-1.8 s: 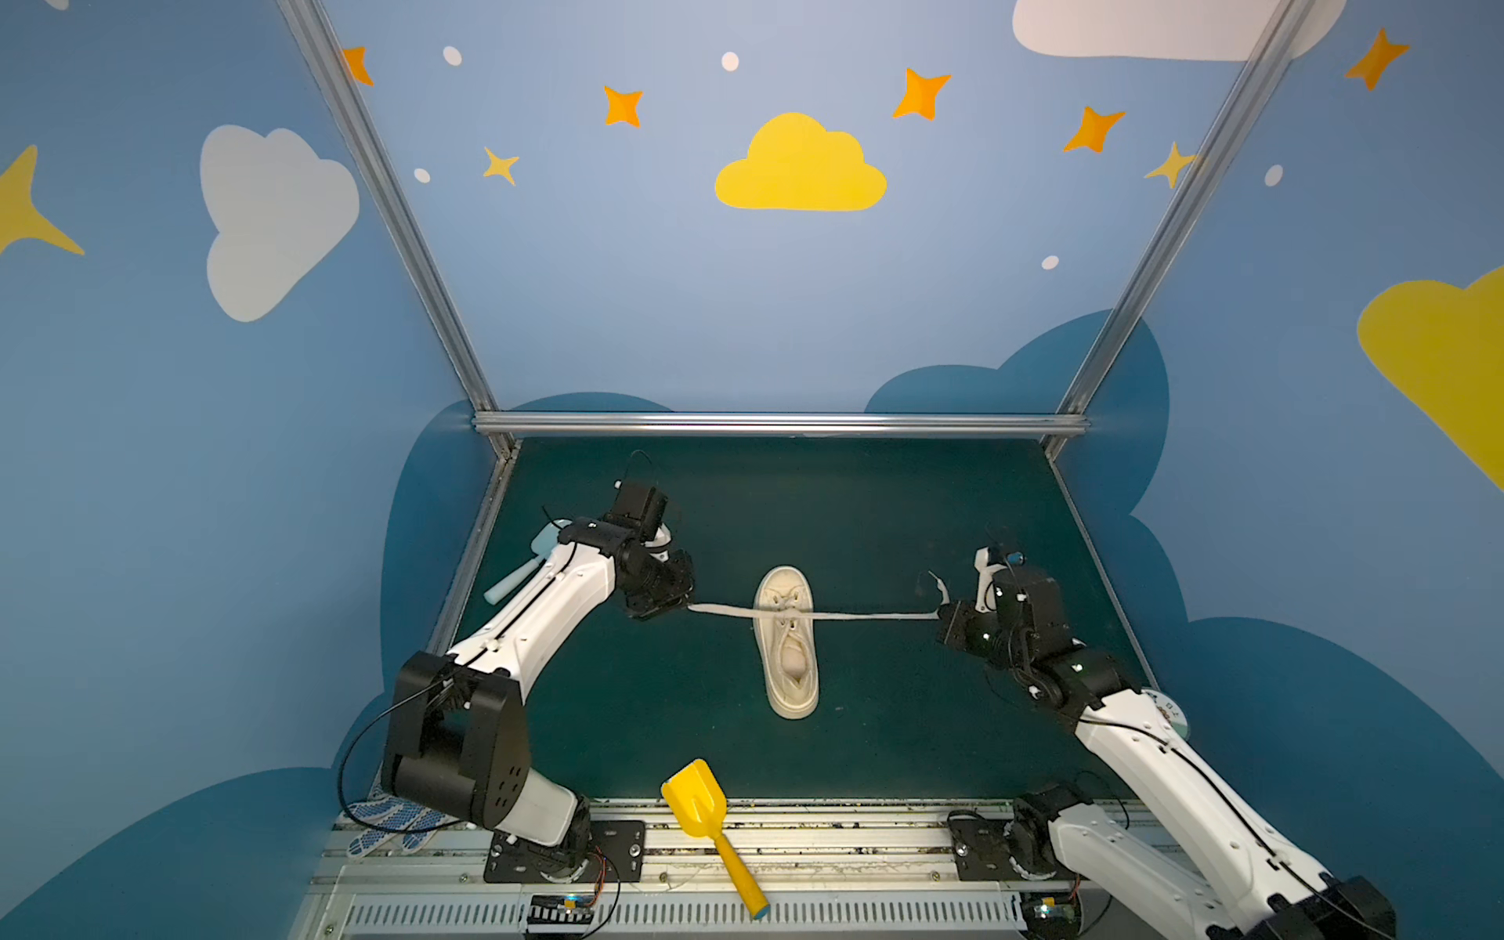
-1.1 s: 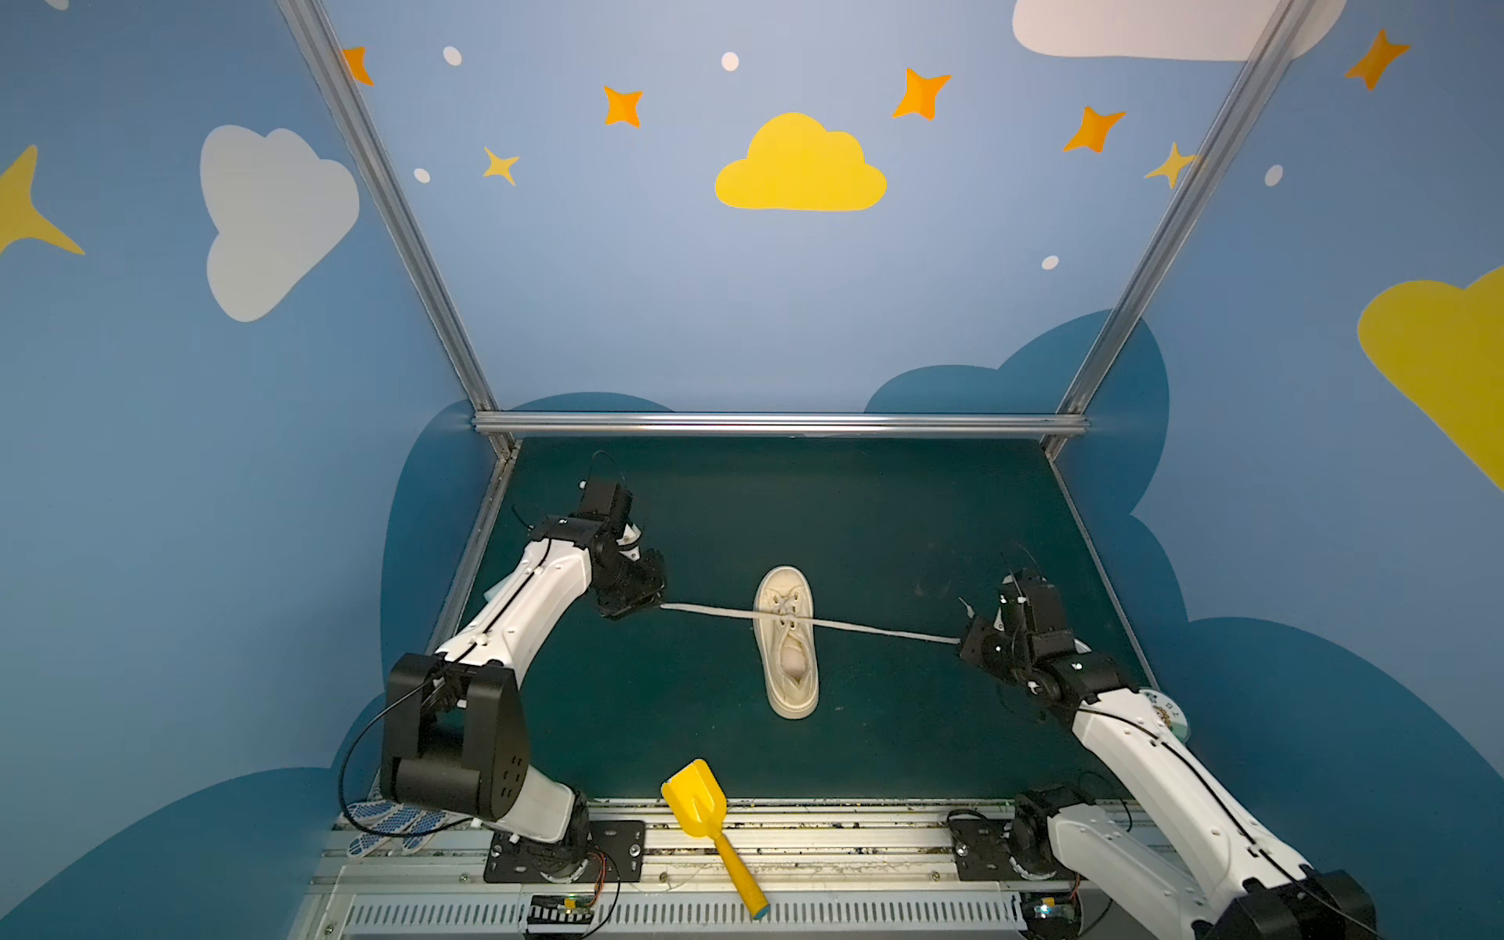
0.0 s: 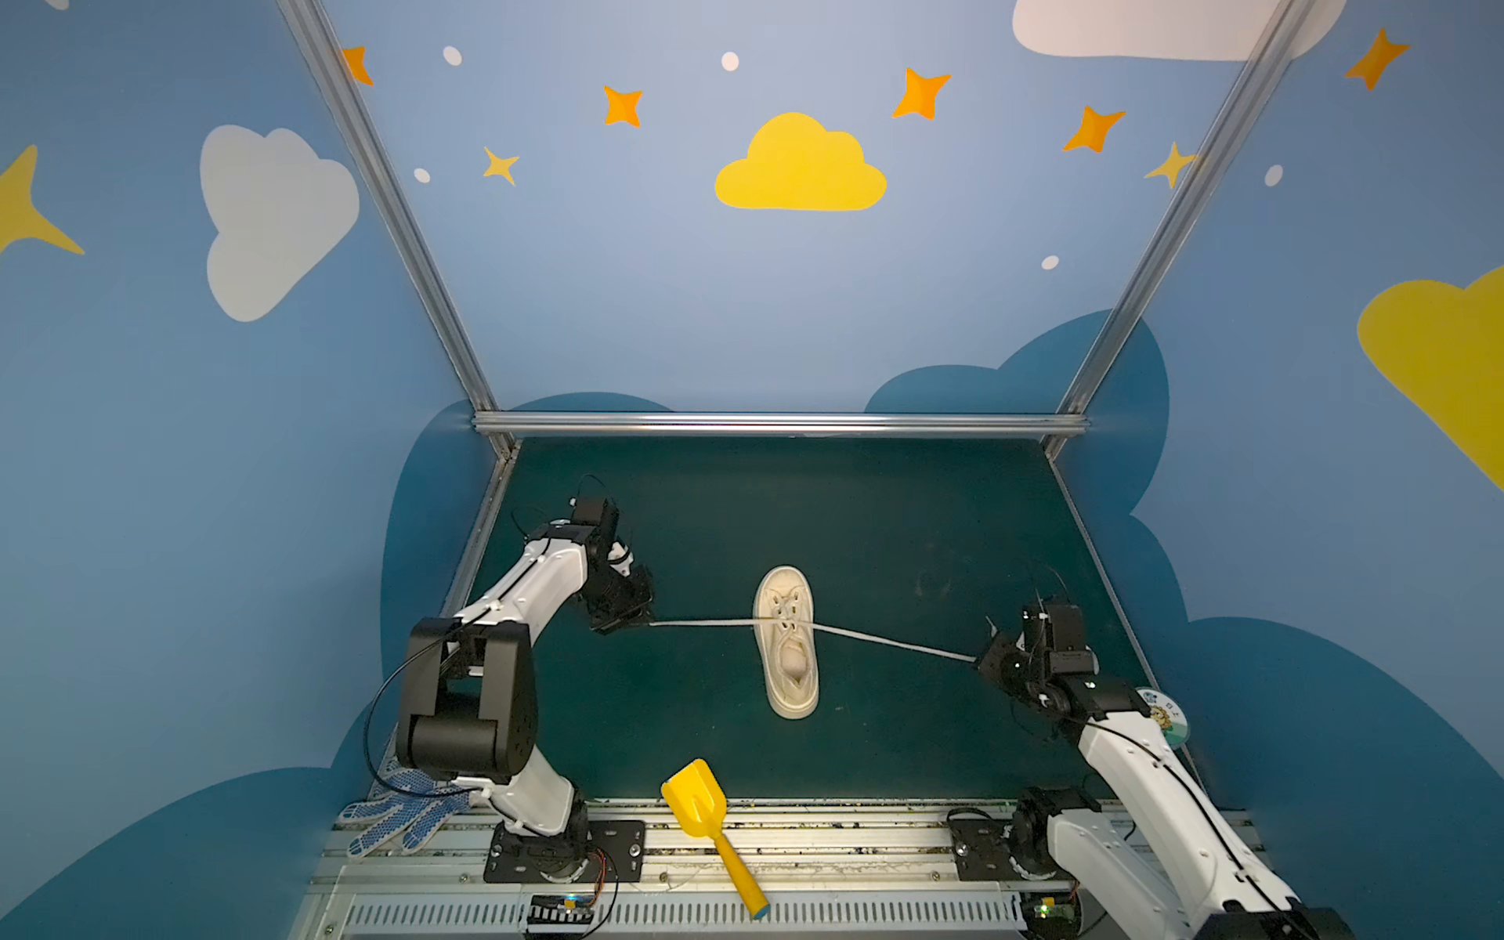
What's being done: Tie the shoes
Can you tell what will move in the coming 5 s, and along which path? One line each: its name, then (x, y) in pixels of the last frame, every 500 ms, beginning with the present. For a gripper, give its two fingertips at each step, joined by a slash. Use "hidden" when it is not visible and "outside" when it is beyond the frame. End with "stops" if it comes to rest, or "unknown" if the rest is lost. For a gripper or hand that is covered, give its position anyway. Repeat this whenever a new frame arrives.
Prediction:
white shoelace: (813, 625) (813, 625) (813, 625) (806, 623) (794, 620) (775, 617) (760, 614) (755, 615) stops
left gripper: (646, 625)/(649, 623) (649, 618)/(651, 616) (649, 613)/(651, 611) (670, 627)/(673, 624) (679, 639)/(681, 637) (679, 648)/(681, 646) (678, 658)/(680, 656) (677, 663)/(679, 660) (671, 670)/(683, 655) (679, 663)/(691, 640) (721, 655)/(733, 629)
right gripper: (978, 663)/(978, 658) (978, 660)/(978, 656) (978, 658)/(978, 653) (929, 609)/(929, 605) (850, 581)/(850, 577) (764, 577)/(764, 572) (715, 584)/(715, 579) (699, 598)/(699, 593) (702, 602)/(690, 595) (738, 573)/(719, 566) (802, 568)/(783, 563)

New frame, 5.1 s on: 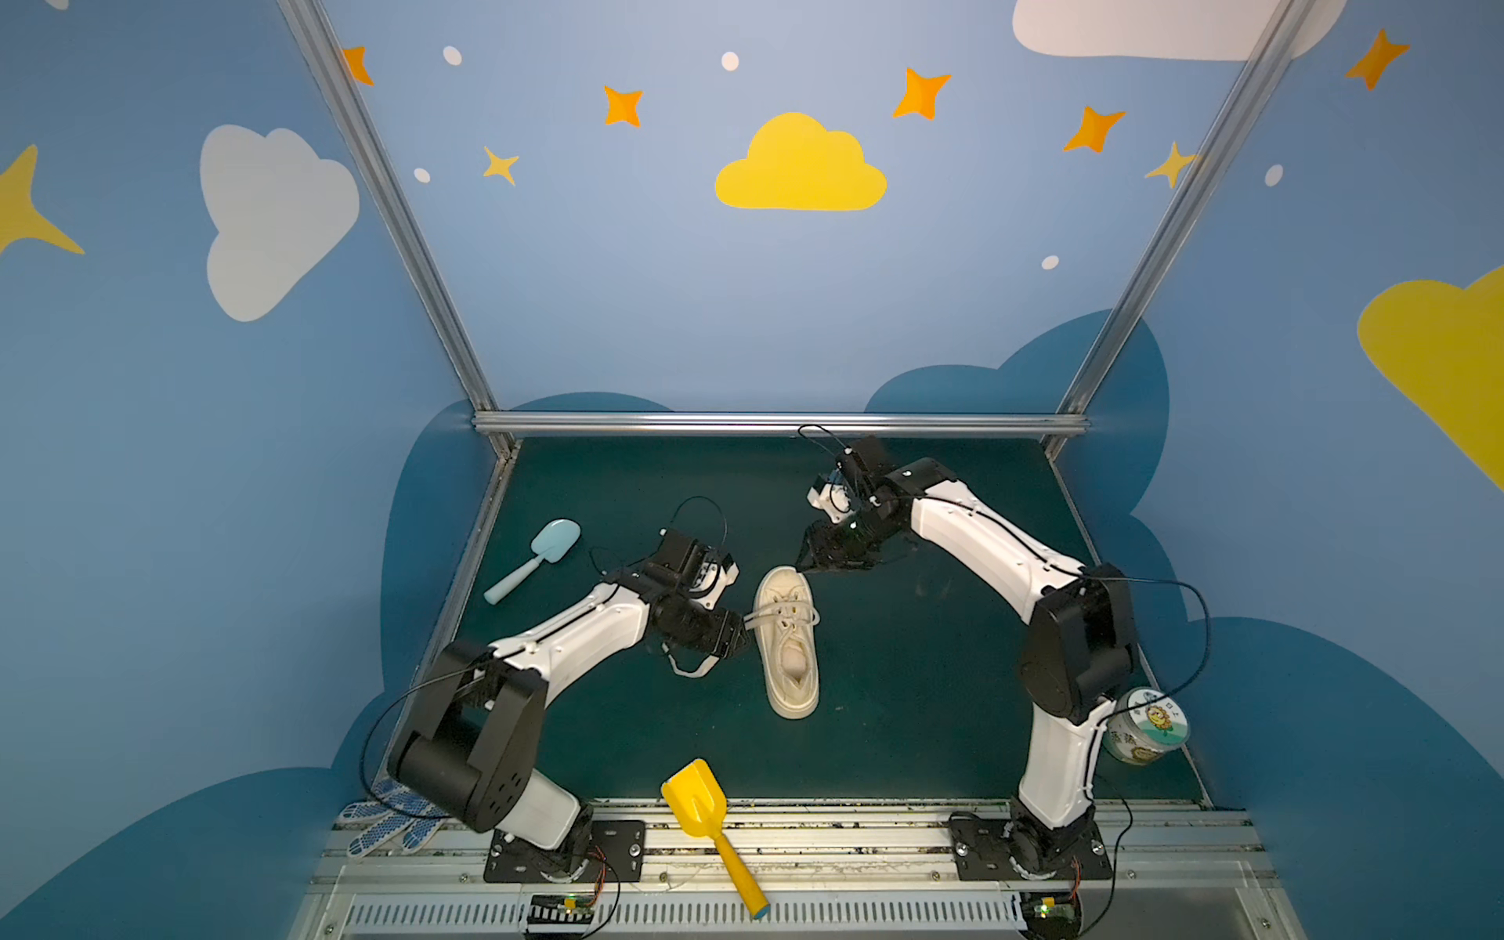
left gripper: (731, 653)/(743, 627) (744, 647)/(755, 622) (750, 649)/(759, 625) (746, 645)/(751, 635) (775, 616)/(780, 609) (778, 618)/(783, 611) (774, 625)/(779, 617) (767, 623)/(772, 616) (766, 622)/(771, 616) (769, 624)/(774, 618) (775, 632)/(783, 625)
right gripper: (815, 569)/(797, 564) (842, 571)/(823, 567) (855, 576)/(837, 571) (859, 578)/(841, 573) (848, 586)/(829, 577) (828, 594)/(813, 583) (807, 601)/(795, 589) (788, 609)/(779, 597) (774, 611)/(769, 602) (775, 607)/(773, 600) (792, 601)/(791, 596)

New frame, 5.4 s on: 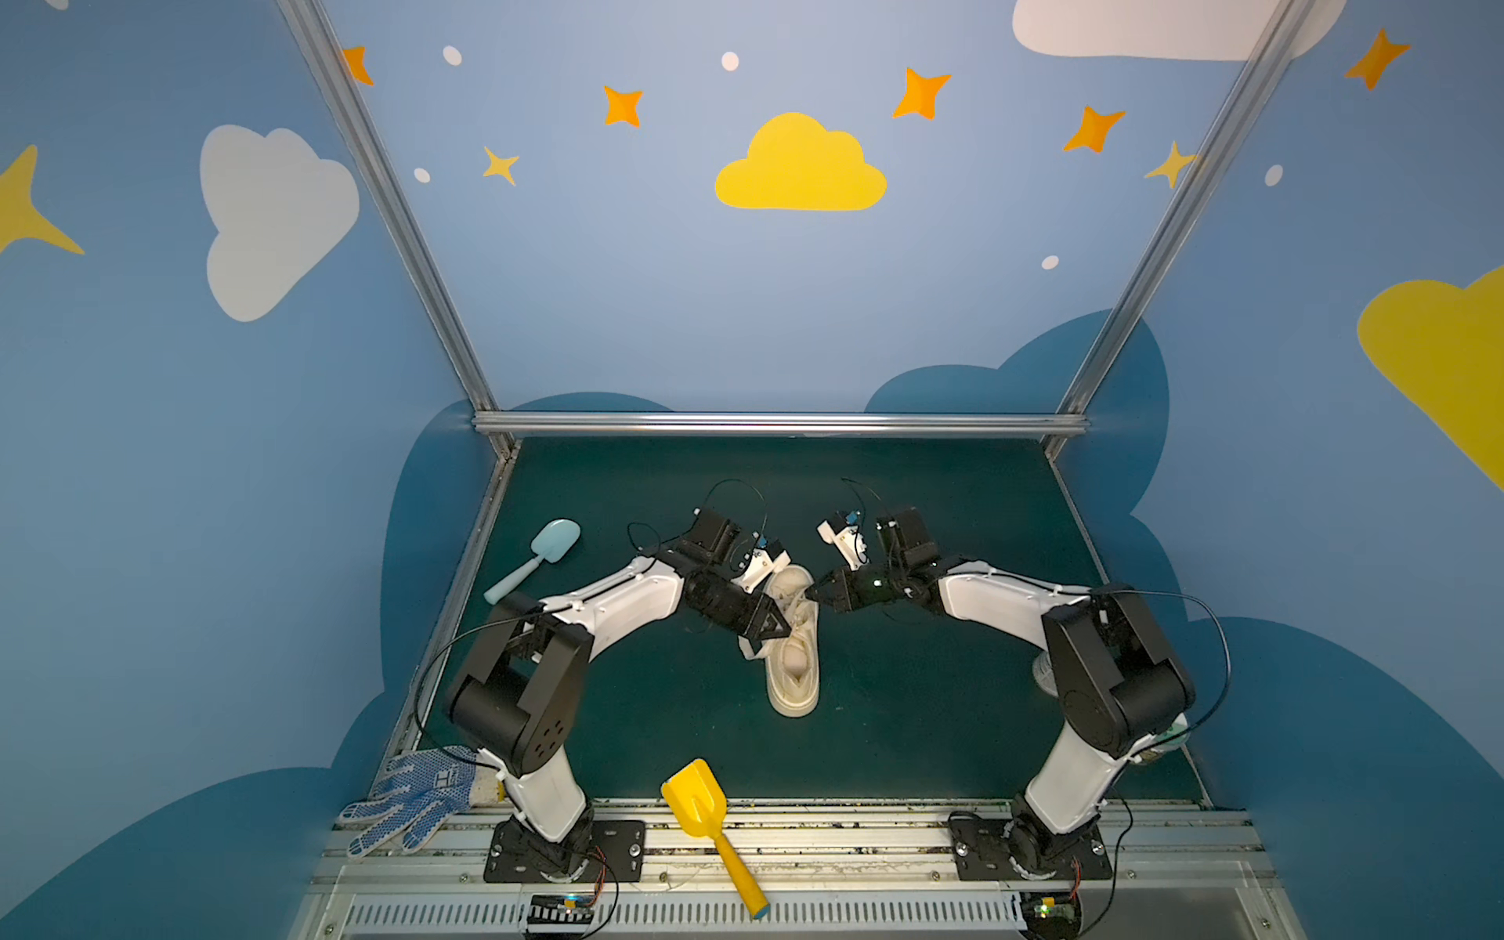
left gripper: (780, 639)/(790, 630) (759, 627)/(776, 610) (752, 611)/(773, 599) (754, 611)/(773, 602) (752, 613)/(773, 606) (750, 616)/(770, 609) (754, 618)/(769, 611) (756, 633)/(767, 626) stops

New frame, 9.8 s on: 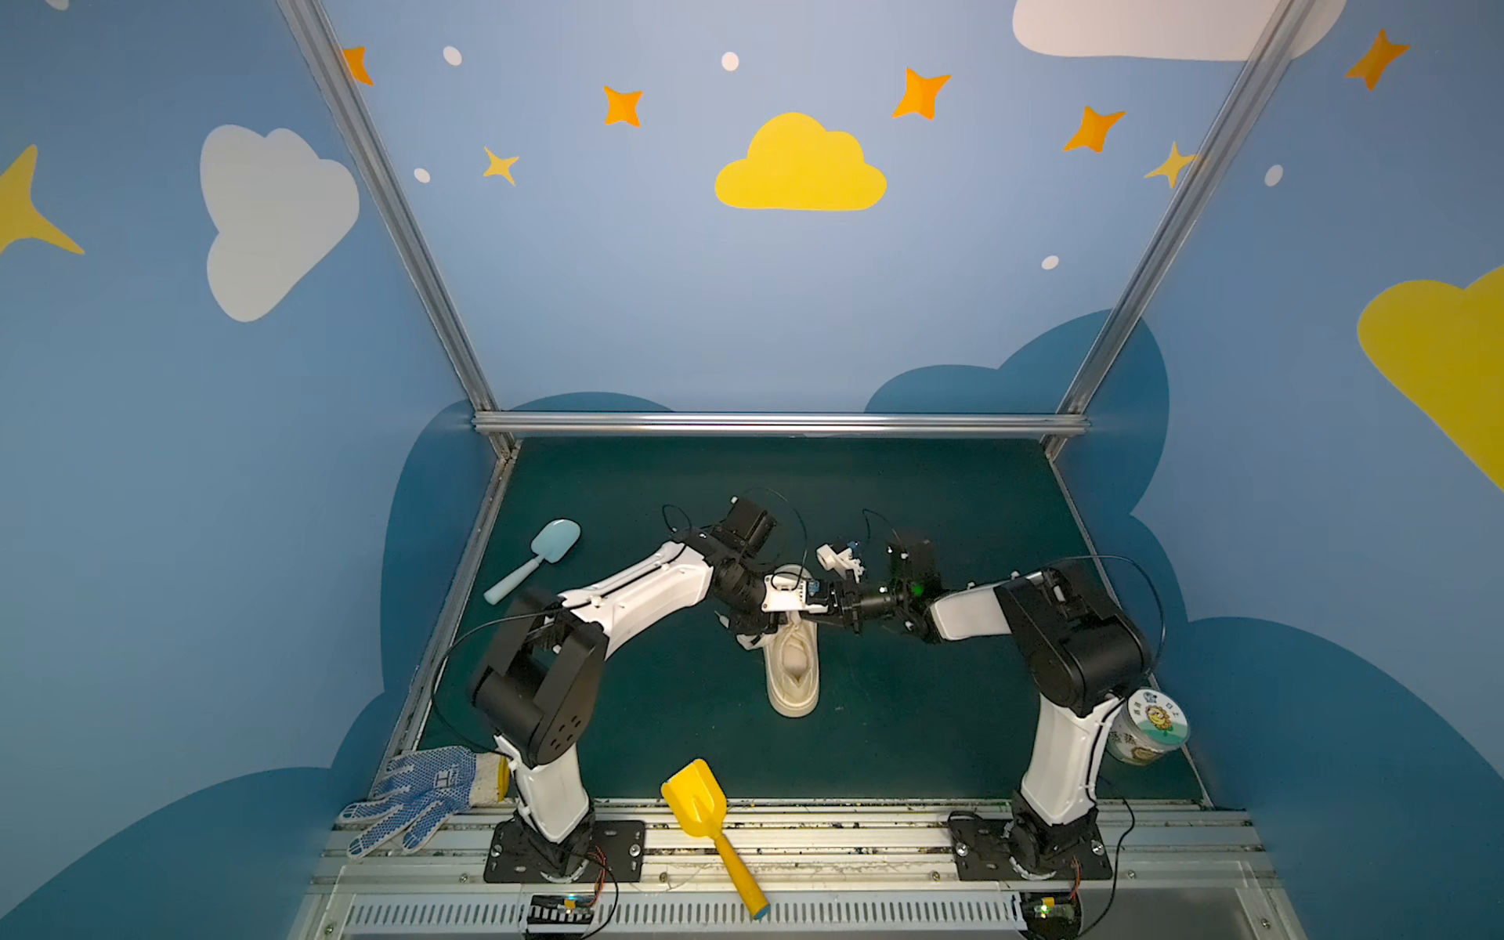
left gripper: (771, 630)/(780, 625) (772, 629)/(781, 624) (773, 628)/(782, 623) (773, 629)/(783, 624) (771, 630)/(780, 625) (768, 630)/(777, 626) (767, 631)/(777, 626) (766, 632)/(776, 627) (764, 632)/(778, 625) (760, 615)/(781, 602) (770, 592)/(791, 575)

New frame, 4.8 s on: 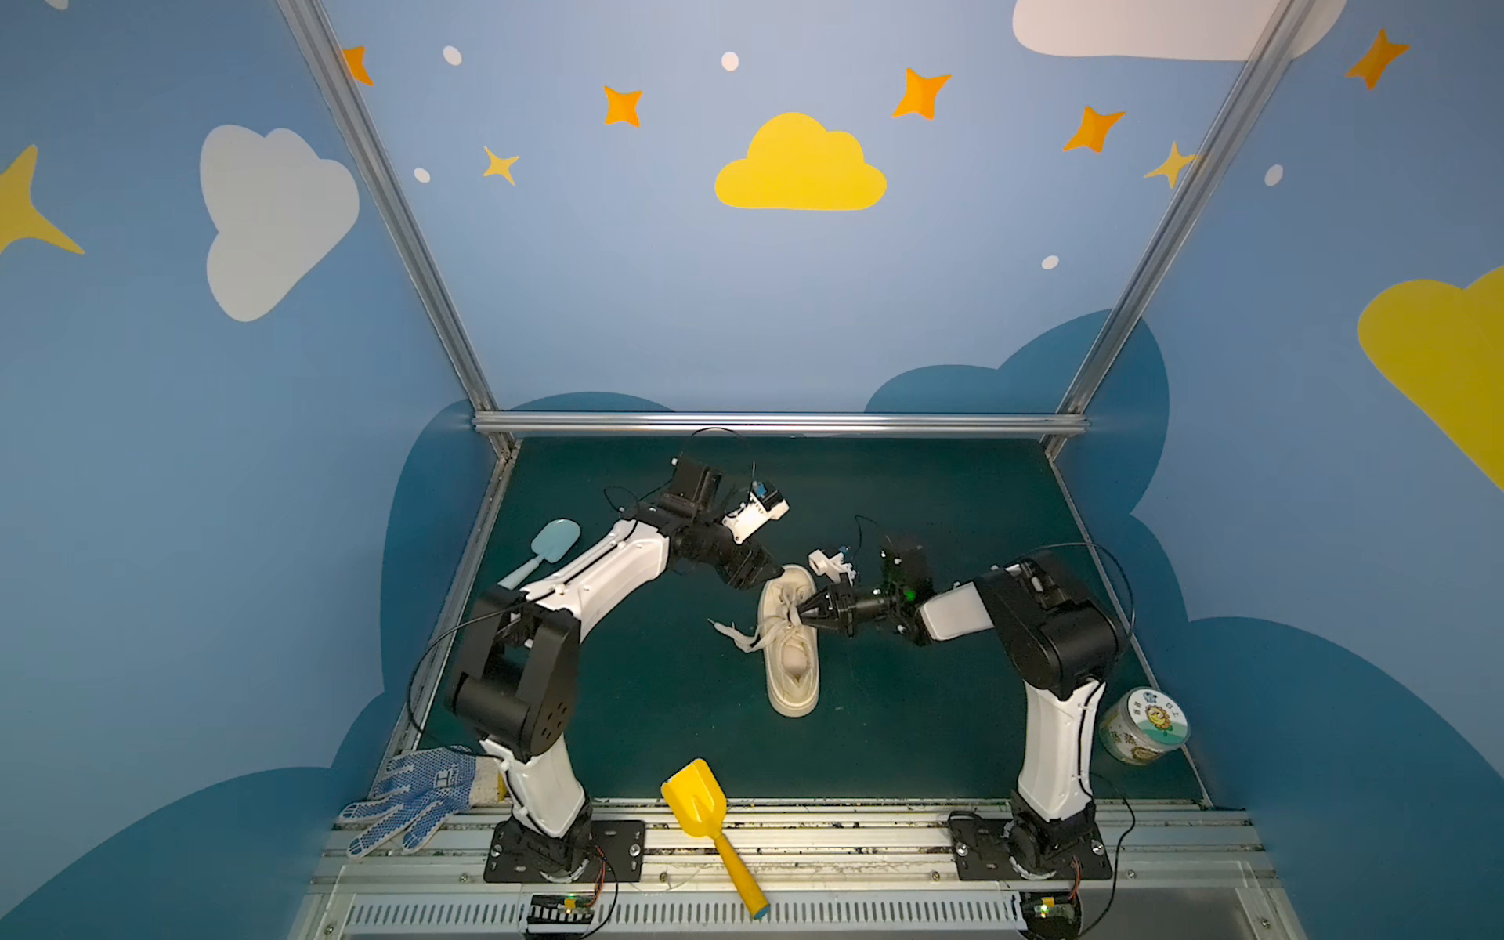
left gripper: (759, 590)/(783, 571) (787, 595)/(804, 580) (790, 606)/(806, 592) (790, 599)/(799, 590) (790, 595)/(797, 587) (785, 592)/(792, 583) (783, 592)/(806, 579) (760, 628)/(784, 604) (751, 646)/(776, 622) stops

